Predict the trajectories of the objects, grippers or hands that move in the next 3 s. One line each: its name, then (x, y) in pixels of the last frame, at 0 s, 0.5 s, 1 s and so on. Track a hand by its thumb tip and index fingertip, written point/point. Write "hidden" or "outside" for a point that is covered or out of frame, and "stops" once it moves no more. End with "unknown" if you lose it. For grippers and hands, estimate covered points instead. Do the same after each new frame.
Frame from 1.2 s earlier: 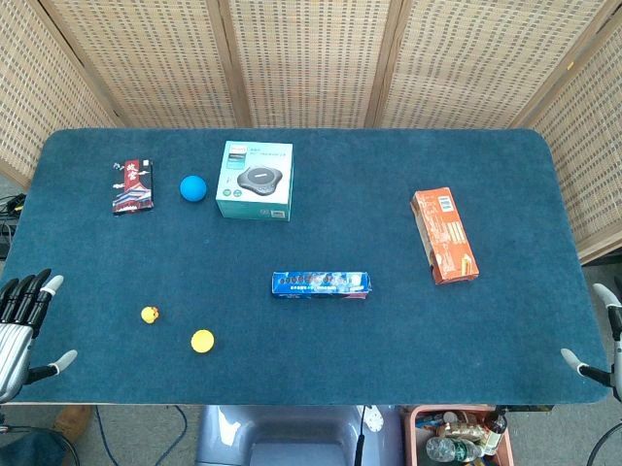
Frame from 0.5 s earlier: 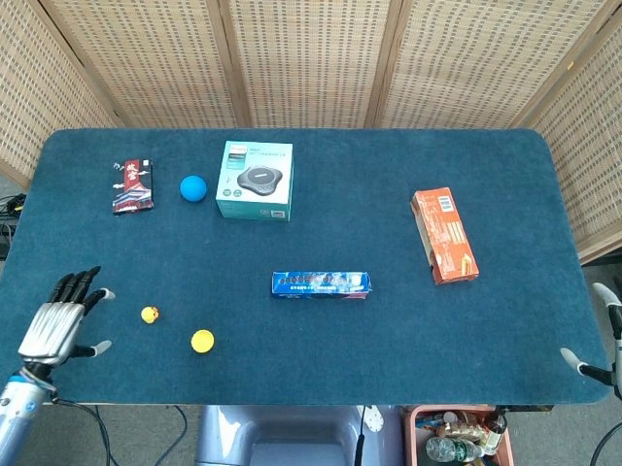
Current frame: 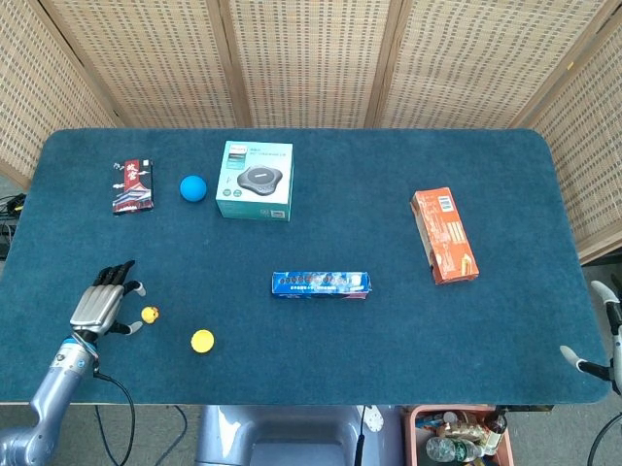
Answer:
small yellow toy duck: (150, 315) (150, 315) (156, 316) (182, 324) (199, 337) stops
left robot hand: (141, 323)/(144, 294) (146, 325)/(148, 301) (153, 324)/(155, 307) (179, 332)/(182, 314) (194, 346)/(200, 327) (196, 349)/(208, 313) (173, 338)/(182, 271)

